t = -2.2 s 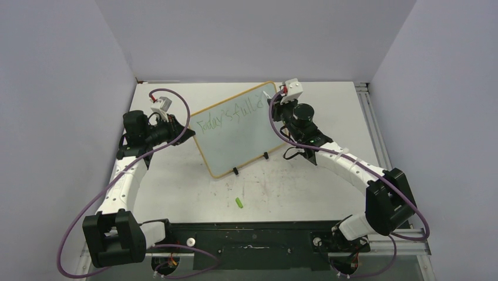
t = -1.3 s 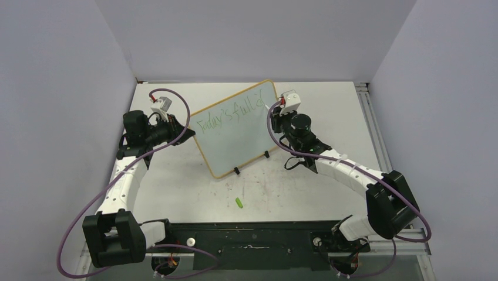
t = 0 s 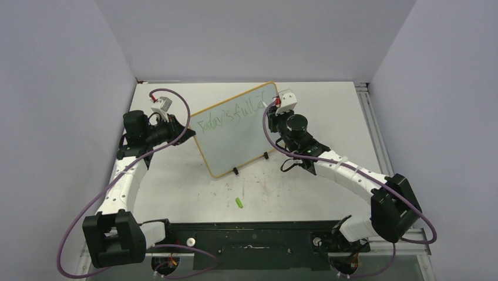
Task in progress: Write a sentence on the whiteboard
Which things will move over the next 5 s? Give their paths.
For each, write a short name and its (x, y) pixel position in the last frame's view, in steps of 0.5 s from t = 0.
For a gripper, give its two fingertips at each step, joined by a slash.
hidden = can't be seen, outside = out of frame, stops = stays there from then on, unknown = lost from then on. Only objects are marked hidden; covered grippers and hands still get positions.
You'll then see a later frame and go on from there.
white marker pen: (269, 109) (268, 108) (269, 108) (271, 107) (264, 114) (245, 134) (226, 154) (223, 152) (222, 150) (227, 160) (227, 159)
robot's right gripper: (268, 110)/(272, 109) (267, 110)/(271, 109) (268, 110)/(272, 108) (271, 109)/(274, 107) (274, 105)/(278, 104) (255, 121)/(258, 119) (226, 155)/(229, 152) (222, 155)/(225, 152) (222, 152)/(224, 149) (229, 162)/(231, 159) (229, 165)/(231, 162)

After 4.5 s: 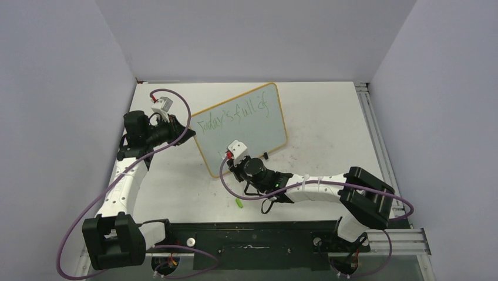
white marker pen: (228, 161) (226, 159) (223, 152) (221, 149) (224, 153) (225, 156) (227, 153) (232, 152) (236, 153) stops
robot's right gripper: (229, 163)/(232, 160) (229, 165)/(231, 162) (221, 152)/(224, 150) (221, 151)/(224, 148) (225, 158)/(228, 155) (226, 158)/(229, 155) (229, 153)/(232, 150) (232, 156)/(235, 154) (236, 157)/(239, 155) (240, 149)/(243, 147) (236, 151)/(239, 149)

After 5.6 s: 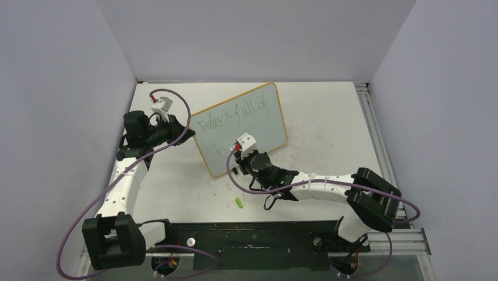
white marker pen: (237, 153) (237, 154) (237, 151) (238, 147) (239, 143) (244, 138) (243, 139) (242, 143) (245, 149) (248, 156) (247, 157)
robot's right gripper: (236, 154)/(239, 152) (238, 155)/(241, 153) (238, 153)/(241, 150) (237, 148)/(240, 146) (235, 148)/(238, 146) (244, 139)/(247, 137) (243, 140)/(246, 137) (241, 143)/(244, 141) (242, 151)/(245, 149) (247, 162)/(250, 160) (246, 160)/(249, 158)

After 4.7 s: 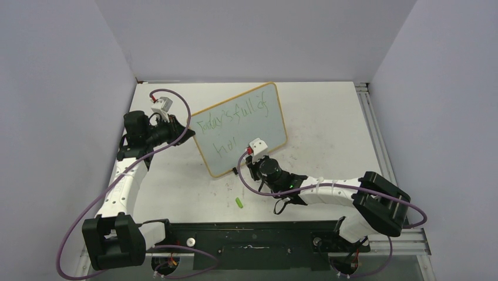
white marker pen: (249, 159) (246, 155) (243, 150) (243, 146) (243, 143) (244, 142) (244, 144) (245, 146) (247, 147) (249, 145) (250, 144)
robot's right gripper: (247, 161)/(250, 159) (243, 158)/(246, 156) (240, 152)/(243, 150) (240, 144)/(243, 142) (240, 142)/(244, 140) (246, 142)/(249, 141) (241, 149)/(244, 147) (245, 152)/(248, 150) (246, 149)/(249, 147) (250, 146)/(253, 145) (250, 144)/(253, 142)

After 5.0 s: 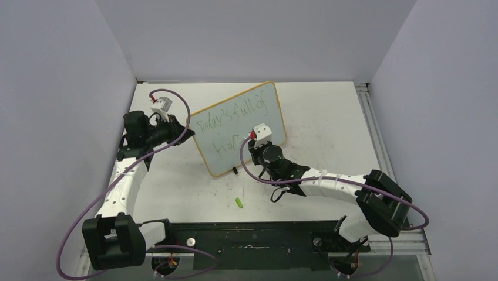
white marker pen: (250, 144) (247, 144) (245, 149) (247, 150) (252, 147) (260, 141) (252, 149) (250, 150) (248, 148) stops

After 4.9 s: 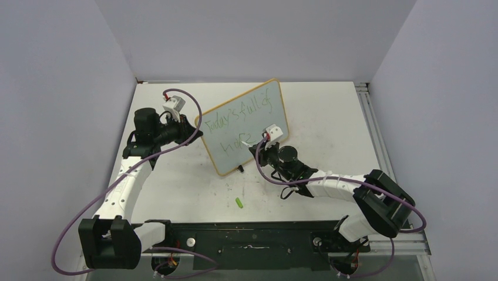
white marker pen: (250, 146) (251, 141) (257, 136) (258, 140) (256, 143) (255, 145) (255, 146) (254, 145) (254, 142) (257, 141) (261, 141)
robot's right gripper: (251, 147)/(254, 145) (252, 142)/(255, 140) (257, 136)/(260, 135) (258, 140)/(261, 139) (256, 144)/(259, 143) (255, 146)/(258, 145) (254, 148)/(257, 146) (254, 144)/(257, 143) (255, 143)/(258, 141) (257, 139)/(260, 138) (264, 136)/(267, 134)

